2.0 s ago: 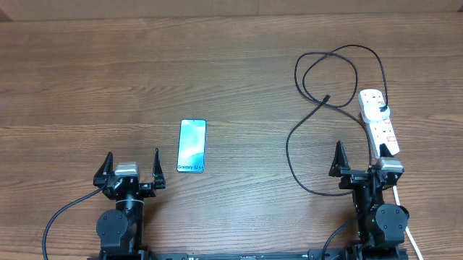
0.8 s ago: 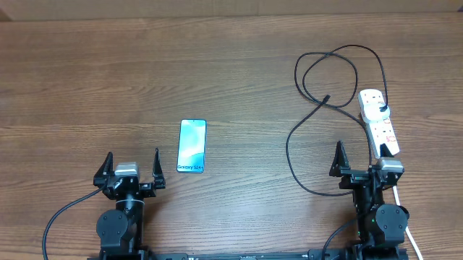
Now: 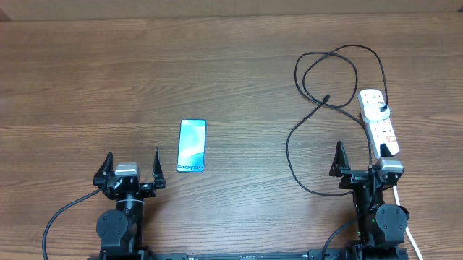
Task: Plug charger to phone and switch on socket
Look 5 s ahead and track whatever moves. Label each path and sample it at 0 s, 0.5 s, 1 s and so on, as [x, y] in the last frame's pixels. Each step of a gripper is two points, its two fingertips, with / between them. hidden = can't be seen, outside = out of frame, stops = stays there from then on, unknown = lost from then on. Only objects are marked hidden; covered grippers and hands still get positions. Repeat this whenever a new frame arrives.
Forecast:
robot's left gripper: [112, 154]/[153, 152] [112, 153]/[152, 151] [123, 153]/[163, 155] [116, 135]/[160, 139] [143, 123]/[182, 122] [175, 143]/[209, 142] [171, 144]/[205, 142] [173, 150]/[205, 149] [178, 148]/[206, 148] [179, 147]/[206, 147] [180, 144]/[206, 144]

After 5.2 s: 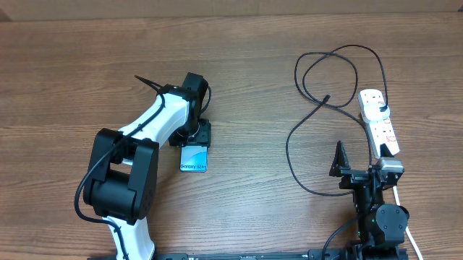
Galaxy smartphone with blue screen: [195, 145] [194, 147] [195, 151] [218, 144] [241, 138] [259, 125] [264, 117] [261, 110] stops
robot's left gripper: [183, 144]/[203, 144] [183, 145]/[202, 145] [184, 150]/[204, 151] [204, 146]/[222, 145] [235, 136]/[249, 133] [256, 125]/[262, 119] [261, 119]/[264, 110] [258, 113]/[261, 100] stops

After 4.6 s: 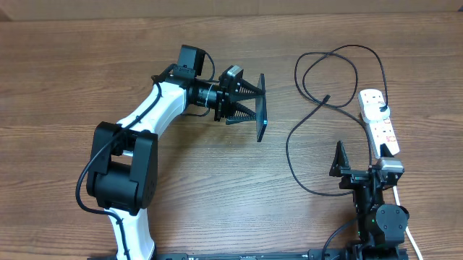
robot's right gripper: [341, 144]/[380, 145] [334, 145]/[372, 144] [309, 159]/[328, 151] [320, 171]/[352, 165] [322, 162]/[355, 164] [290, 136]/[310, 139] [266, 154]/[298, 143] [255, 133]/[283, 128] [253, 123]/[278, 121] [251, 122]/[270, 120] [253, 121]/[264, 120]

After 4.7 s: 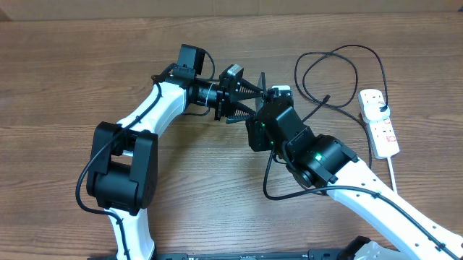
Galaxy smartphone with blue screen: [261, 107] [261, 104] [261, 102] [269, 104] [284, 102] [269, 106] [240, 118] [240, 120] [243, 115] [232, 116] [215, 113]
robot's left gripper: [258, 112]/[262, 96] [258, 112]/[262, 96] [258, 109]/[260, 98] [256, 111]/[262, 87] [220, 99]/[233, 80] [153, 123]/[190, 122] [89, 221]/[128, 204] [157, 153]/[170, 142] [202, 152]/[198, 135] [212, 125]/[206, 111] [209, 114]/[202, 101]
robot's right gripper: [249, 123]/[268, 122] [255, 120]/[262, 120] [263, 116]/[264, 116] [262, 118]/[262, 118] [308, 118]/[308, 118] [260, 115]/[260, 115] [244, 128]/[244, 128] [246, 131]/[246, 131] [248, 125]/[248, 125] [238, 124]/[238, 124] [221, 121]/[221, 121]

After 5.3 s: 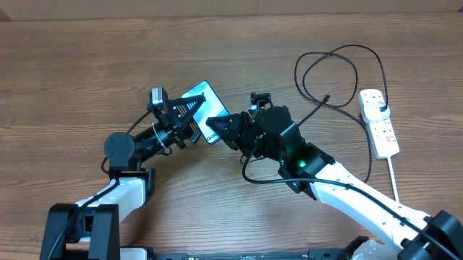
Galaxy smartphone with blue screen: [208, 112] [202, 118] [200, 117] [201, 116] [203, 129] [209, 142] [212, 146] [212, 147] [212, 148] [212, 149] [210, 144]
robot's left gripper: [211, 114]/[205, 101] [205, 115]/[201, 105] [203, 111]/[201, 106] [201, 107]/[201, 107] [204, 127]/[204, 127] [212, 138]/[212, 138] [214, 140]/[214, 140] [214, 141]/[214, 141] [214, 141]/[214, 141] [215, 144]/[215, 144] [215, 145]/[215, 145]
robot's right gripper: [210, 124]/[210, 124] [207, 131]/[207, 131] [205, 129]/[205, 129] [203, 128]/[209, 136] [203, 143]/[226, 151] [287, 107]/[314, 125] [315, 98]/[339, 119] [311, 103]/[328, 117] [312, 106]/[320, 113] [313, 105]/[319, 110] [313, 111]/[313, 111]

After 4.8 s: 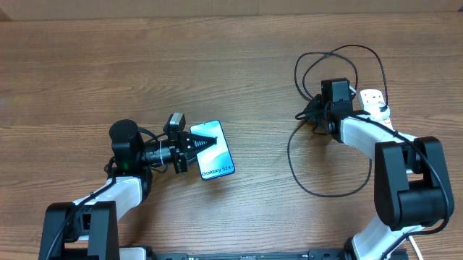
Galaxy smartphone with blue screen: [213, 150] [207, 135] [200, 120] [197, 108] [198, 103] [198, 102] [198, 101] [198, 102] [199, 104] stops
black charger cable: [334, 110] [333, 115] [331, 120] [325, 124] [313, 126] stops
robot's left gripper: [215, 144]/[215, 144] [213, 141]/[213, 141] [200, 108]/[200, 108] [199, 99]/[199, 99] [199, 95]/[199, 95] [198, 94]/[198, 94] [198, 94]/[198, 94] [198, 94]/[198, 94] [200, 98]/[200, 98] stops
robot's right gripper: [316, 110]/[316, 110] [299, 121]/[299, 121] [291, 158]/[291, 158] [259, 162]/[259, 162] [236, 166]/[236, 166] [230, 157]/[230, 157] [228, 157]/[228, 157] stops

